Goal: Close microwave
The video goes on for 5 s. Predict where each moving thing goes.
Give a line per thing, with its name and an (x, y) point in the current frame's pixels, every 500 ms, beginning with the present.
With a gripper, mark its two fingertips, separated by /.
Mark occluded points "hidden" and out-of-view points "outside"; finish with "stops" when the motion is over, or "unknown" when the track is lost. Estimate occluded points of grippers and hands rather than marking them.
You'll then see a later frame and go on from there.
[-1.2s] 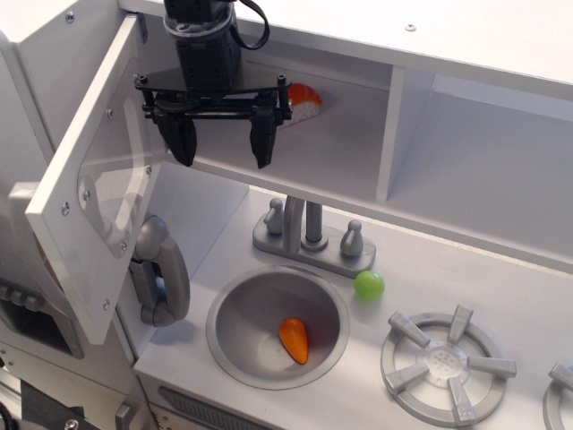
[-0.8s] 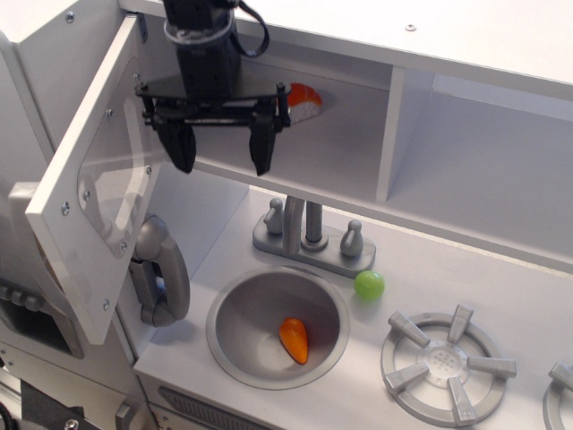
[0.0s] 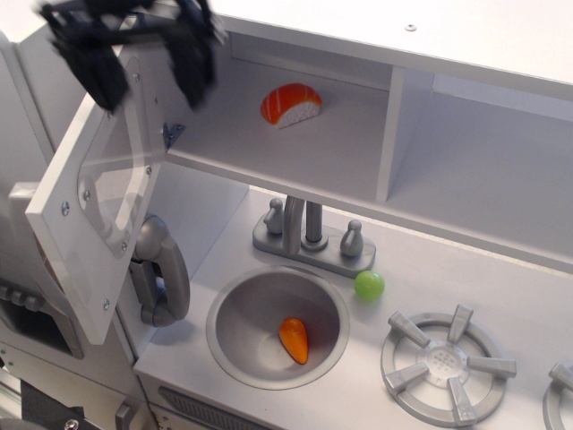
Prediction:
white microwave door: (107, 175) (107, 175) (107, 175) (124, 176) (163, 172) (190, 166) (192, 166) (205, 160) (231, 147) (252, 132) (262, 119)
black robot gripper: (111, 109)/(197, 107) (34, 97)/(116, 92) (0, 152)/(81, 158) (53, 184)/(145, 189) (135, 183)/(230, 186) (161, 216)/(258, 223) (90, 245)/(186, 282) (90, 234)/(179, 264) (154, 206)/(235, 215) (213, 176)/(291, 176) (239, 145)/(314, 140)

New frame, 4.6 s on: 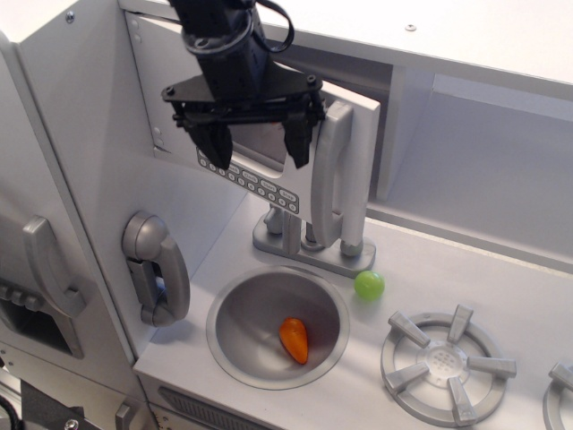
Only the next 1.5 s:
white microwave door: (255, 129) (263, 116) (266, 111) (267, 110)
black robot gripper: (223, 168)/(300, 167) (243, 139)/(317, 133) (252, 129)/(325, 123) (233, 137)/(307, 133)

